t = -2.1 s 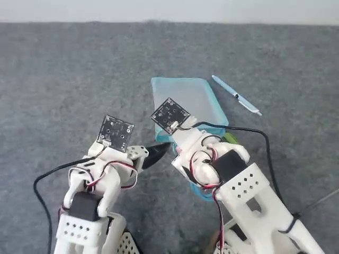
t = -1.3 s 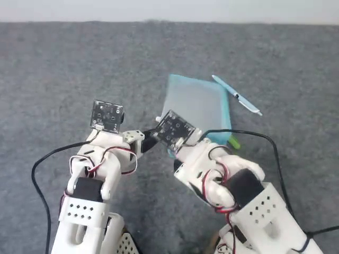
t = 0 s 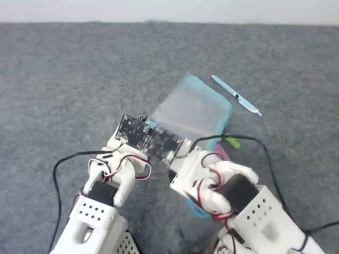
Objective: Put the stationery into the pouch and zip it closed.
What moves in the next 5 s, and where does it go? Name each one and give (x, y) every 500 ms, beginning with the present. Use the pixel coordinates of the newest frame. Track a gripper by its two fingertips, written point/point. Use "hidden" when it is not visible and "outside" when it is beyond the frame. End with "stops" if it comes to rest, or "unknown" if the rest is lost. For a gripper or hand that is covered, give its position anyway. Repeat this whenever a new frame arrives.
blue-trimmed mesh pouch: (191, 113) (162, 104) (150, 104) (138, 104) (127, 101) stops
pink eraser: (224, 156) hidden hidden hidden (224, 156) hidden hidden hidden (232, 147) (236, 143) hidden
green and black marker: (217, 124) (217, 124) hidden hidden (217, 124) (217, 124) (217, 124) (217, 124) (217, 124) (220, 120) (224, 116)
left gripper: (143, 116)/(149, 122) (122, 117)/(127, 119) (111, 118)/(116, 119) (100, 118)/(106, 119) (91, 117)/(96, 118) stops
right gripper: (172, 153)/(178, 149) (192, 146)/(206, 135) (201, 142)/(216, 131) (211, 139)/(228, 129) (221, 146)/(240, 138) (217, 159)/(237, 151) (211, 166)/(230, 158) (215, 165)/(235, 157) (227, 156)/(246, 150) (236, 142)/(255, 139) (235, 135)/(254, 132)

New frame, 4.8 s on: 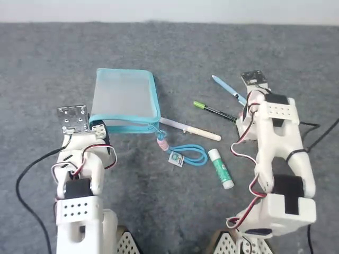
blue-trimmed mesh pouch: (125, 101) (125, 101) (125, 101) (141, 102) (167, 106) (171, 107) (171, 106) (169, 104) (164, 102) (166, 101) (166, 105)
green and white glue stick: (221, 169) (221, 169) hidden hidden (213, 148) (194, 147) (188, 145) (181, 138) (176, 117) hidden (168, 79)
left gripper: (90, 116)/(95, 117) (90, 116)/(95, 117) (90, 116)/(95, 117) (106, 118)/(112, 119) (133, 120)/(138, 122) (137, 121)/(142, 123) (137, 121)/(142, 123) (138, 121)/(143, 123) (141, 122)/(146, 124) (141, 121)/(147, 123) (129, 120)/(135, 122)
right gripper: (243, 128)/(261, 125) (225, 146)/(244, 141) (215, 172)/(233, 164) (218, 166)/(229, 161) (210, 156)/(221, 151) (192, 155)/(202, 148) (186, 152)/(196, 145) (180, 145)/(190, 138) (173, 124)/(185, 117) (181, 120)/(198, 111) (221, 124)/(239, 117)

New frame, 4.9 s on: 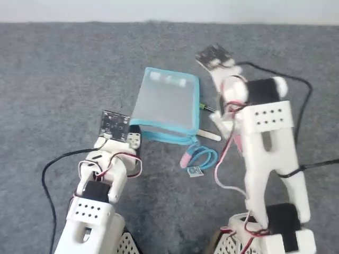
pink eraser: (238, 142) hidden hidden hidden (233, 143) (211, 147) (181, 161) hidden hidden hidden hidden
left gripper: (130, 120)/(136, 122) (126, 119)/(132, 121) (122, 119)/(127, 121) (121, 119)/(127, 121) (121, 119)/(127, 121) (121, 119)/(127, 121) (126, 120)/(131, 122) (138, 122)/(143, 124) (150, 123)/(155, 126) (147, 123)/(152, 125) (140, 122)/(145, 124)
right gripper: (220, 122)/(238, 114) (225, 135)/(243, 127) (230, 149)/(248, 139) (233, 152)/(245, 144) (232, 150)/(242, 144) (211, 156)/(220, 149) (182, 161)/(190, 154) (182, 143)/(191, 136) (182, 125)/(191, 118) (203, 119)/(215, 112) (230, 116)/(244, 108)

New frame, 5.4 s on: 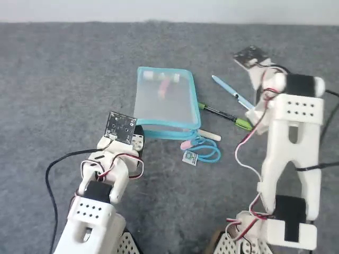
light blue pen: (237, 95) (237, 95) (237, 95) (236, 96) (238, 96) (250, 88) (249, 116) (206, 156) (199, 157) (196, 146) (192, 135)
right gripper: (252, 113)/(268, 105) (250, 117)/(266, 107) (247, 111)/(260, 101) (244, 109)/(253, 102) (244, 107)/(249, 104) (254, 103)/(259, 100) (253, 131)/(258, 128) (211, 170)/(216, 167) (209, 173)/(213, 168) (202, 159)/(207, 155) (196, 146)/(201, 141)

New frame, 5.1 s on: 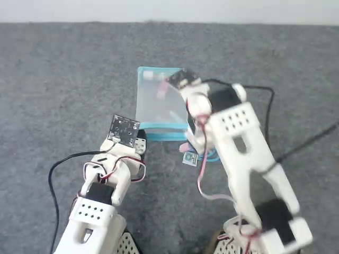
blue-trimmed mesh pouch: (167, 104) (176, 104) (179, 106) (165, 108) (154, 109) (148, 107) (146, 106) (151, 105) (152, 105) (155, 104) (160, 102)
green and white glue stick: (162, 77) (167, 77) (172, 78) (168, 80) (162, 80) (156, 79) (154, 79) (156, 78) (157, 78) (158, 77) (159, 76)
pink eraser: (164, 88) hidden (175, 88) (168, 90) (164, 91) (164, 91) (165, 91) (167, 90) (168, 89) (169, 89) (172, 87)
light blue pen: (191, 133) (173, 102) hidden hidden (156, 113) (158, 106) (159, 103) (163, 101) (164, 101) (167, 100) (171, 97)
green and black marker: hidden (224, 116) (224, 116) (224, 116) (224, 116) (223, 116) (223, 116) (223, 116) (224, 119) (215, 126) (197, 135)
left gripper: (138, 124)/(143, 126) (149, 126)/(154, 129) (150, 127)/(155, 130) (128, 123)/(133, 125) (113, 120)/(119, 122) (109, 121)/(114, 123) (109, 122)/(114, 123) (115, 122)/(120, 123) (117, 122)/(122, 123) (121, 120)/(126, 121) (127, 117)/(133, 119)
right gripper: (194, 143)/(200, 139) (175, 124)/(181, 120) (165, 127)/(180, 116) (208, 133)/(224, 124) (233, 137)/(250, 128) (233, 137)/(250, 128) (234, 139)/(249, 125) (235, 132)/(246, 118) (235, 133)/(242, 126) (226, 143)/(231, 138) (211, 156)/(216, 151)

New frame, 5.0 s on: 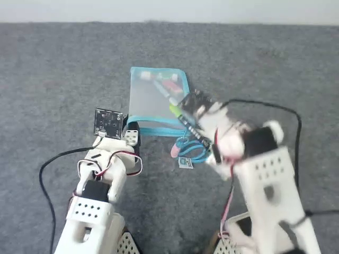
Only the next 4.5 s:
blue-trimmed mesh pouch: (160, 102) (160, 102) (160, 102) (171, 103) (167, 102) (162, 103) (135, 101) (138, 100) (143, 99) (144, 99)
green and white glue stick: (159, 76) (159, 76) (159, 76) (164, 77) (161, 76) (160, 77) (140, 76) (141, 75) stops
pink eraser: (172, 87) (172, 87) (172, 87) hidden hidden hidden (151, 87) (153, 85) (155, 84) (155, 84)
light blue pen: (171, 97) (171, 97) (171, 97) hidden (174, 97) (169, 98) (146, 98) (149, 97) (152, 96) (153, 95)
green and black marker: (197, 135) (193, 138) (188, 141) (179, 119) (181, 111) hidden (142, 95) (145, 94) (149, 92) (149, 92)
lilac and cream pen: hidden hidden hidden hidden hidden hidden (189, 129) (189, 129) (189, 129) (193, 123)
left gripper: (127, 117)/(133, 119) (128, 117)/(133, 119) (128, 117)/(133, 119) (145, 124)/(151, 126) (145, 123)/(151, 126) (131, 120)/(137, 122) (99, 115)/(104, 116) (104, 114)/(109, 115) (110, 113)/(116, 115) (112, 113)/(117, 115)
right gripper: (211, 156)/(216, 151) (204, 155)/(209, 151) (196, 154)/(202, 150) (185, 131)/(190, 127) (180, 118)/(188, 113) (182, 121)/(197, 109) (210, 146)/(224, 130) (209, 148)/(221, 131) (208, 147)/(217, 131) (211, 142)/(217, 134)

